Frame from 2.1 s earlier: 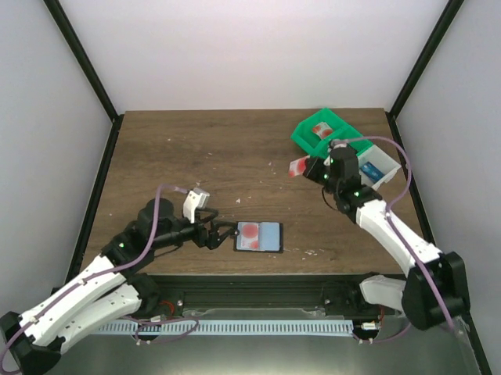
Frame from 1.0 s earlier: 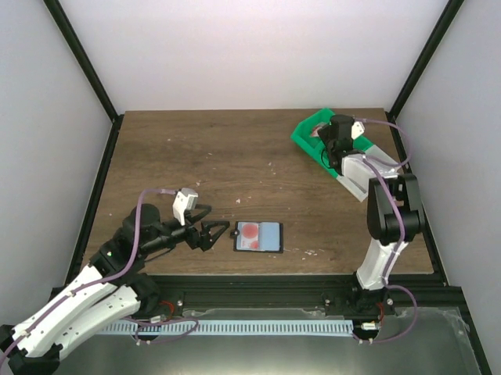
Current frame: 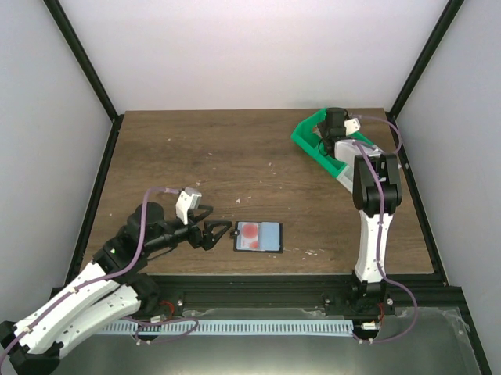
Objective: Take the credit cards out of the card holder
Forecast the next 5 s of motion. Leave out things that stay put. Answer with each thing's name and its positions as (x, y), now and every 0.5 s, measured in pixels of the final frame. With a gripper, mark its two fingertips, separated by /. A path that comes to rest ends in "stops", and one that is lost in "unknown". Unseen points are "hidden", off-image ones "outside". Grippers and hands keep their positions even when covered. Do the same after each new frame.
robot's left gripper: (213, 206)/(231, 222) (213, 207)/(232, 222) (215, 207)/(233, 222) (215, 207)/(233, 223) (214, 207)/(234, 220) (219, 210)/(237, 218) (234, 230)/(246, 232) (242, 231)/(255, 231) (238, 226)/(253, 224) (243, 225)/(254, 221) (248, 229)/(259, 223)
robot's right gripper: (331, 123)/(331, 123) (332, 121)/(332, 121) (332, 118)/(333, 120) (332, 112)/(337, 120) (331, 96)/(339, 108) (314, 156)/(324, 162) (291, 207)/(299, 209) (272, 230)/(279, 232) (254, 233)/(260, 235) (257, 237)/(260, 238) (257, 237)/(260, 238)

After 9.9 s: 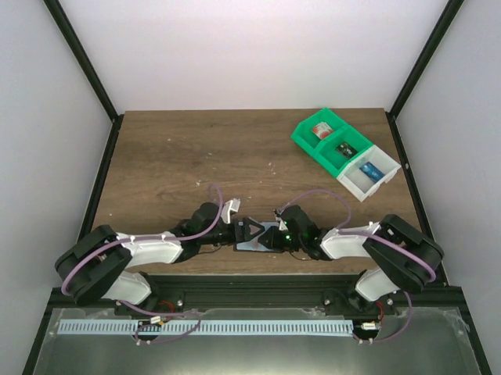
red and white credit card: (253, 234) (257, 234) (260, 234) (265, 236) (265, 236) (264, 236) (264, 236) (264, 235) (265, 235) (264, 236) (260, 231)
robot's left gripper: (251, 230)/(265, 226) (256, 230)/(270, 227) (258, 230)/(272, 227) (258, 230)/(272, 227) (247, 227)/(262, 223) (250, 233)/(263, 229) (256, 234)/(262, 232) (258, 234)/(263, 233) (262, 235)/(262, 235) (262, 235)/(262, 235) (257, 232)/(257, 232)
robot's right gripper: (258, 238)/(261, 239) (270, 234)/(274, 235) (274, 231)/(278, 233) (276, 230)/(280, 232) (272, 236)/(275, 237) stops

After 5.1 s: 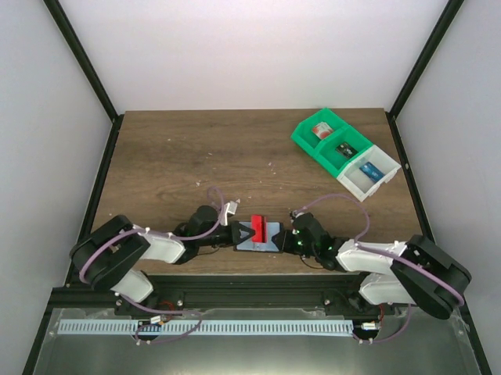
red and white credit card: (258, 229) (248, 217) (244, 218) (244, 226) (243, 228) (242, 229) (241, 230) (252, 226) (249, 244) (245, 252) (244, 246)
robot's left gripper: (255, 230)/(255, 230) (244, 219)/(244, 219) (237, 215)/(237, 215) (238, 229)/(238, 229) (238, 230)/(238, 230) (237, 231)/(237, 231) (236, 235)/(236, 227) (223, 214)/(223, 213) (233, 226)/(235, 230) (241, 243)/(239, 249) (240, 248)/(240, 248)
robot's right gripper: (272, 236)/(276, 237) (272, 216)/(275, 214) (268, 218)/(274, 210) (250, 236)/(255, 223) (248, 246)/(250, 232) (247, 241)/(248, 232) (247, 237)/(247, 237) (264, 224)/(264, 224) (264, 237)/(264, 237) (255, 243)/(255, 243) (251, 250)/(253, 246)

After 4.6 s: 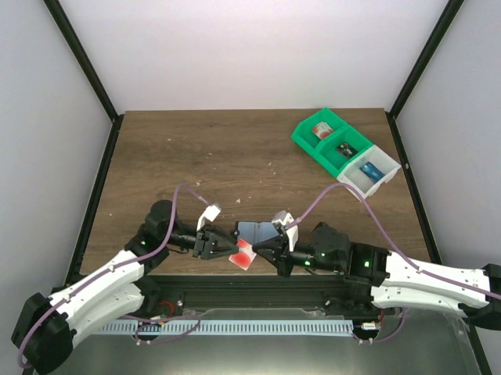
red and white credit card: (243, 255) (245, 244) (235, 214) (223, 195) (216, 193) (216, 193) (252, 171) (288, 149) (302, 141) (316, 133) (322, 129)
robot's left gripper: (241, 244)/(239, 248) (242, 244)/(242, 244) (223, 200)/(223, 200) (213, 192)/(213, 192) (204, 190)/(204, 190) (211, 195)/(199, 190) (204, 189)/(213, 190) (199, 189)/(220, 201) (199, 192)/(220, 207) stops
robot's right gripper: (253, 246)/(253, 246) (251, 248)/(256, 239) (262, 230)/(267, 226) (231, 207)/(235, 202) (223, 203)/(224, 202) (225, 203)/(225, 203) (259, 174)/(259, 174) (294, 154)/(294, 154) (324, 131)/(324, 131) (323, 135)/(323, 135) (325, 128)/(325, 128)

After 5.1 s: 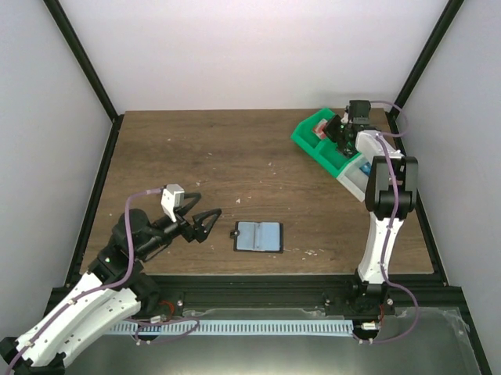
robot's left gripper: (200, 193)/(220, 209) (196, 191)/(217, 207) (195, 191)/(216, 207) (195, 191)/(216, 207) (195, 191)/(216, 207) (197, 193)/(220, 206) (219, 203)/(235, 211) (238, 220)/(252, 220) (243, 226)/(259, 223) stops
robot's right gripper: (325, 126)/(325, 127) (326, 126)/(327, 127) (327, 124)/(328, 125) (328, 122)/(329, 124) (334, 120)/(337, 123) (334, 114)/(338, 119) (308, 153)/(314, 158) (287, 206)/(292, 208) (270, 229)/(275, 231) (267, 235)/(272, 236) (267, 235)/(272, 236)

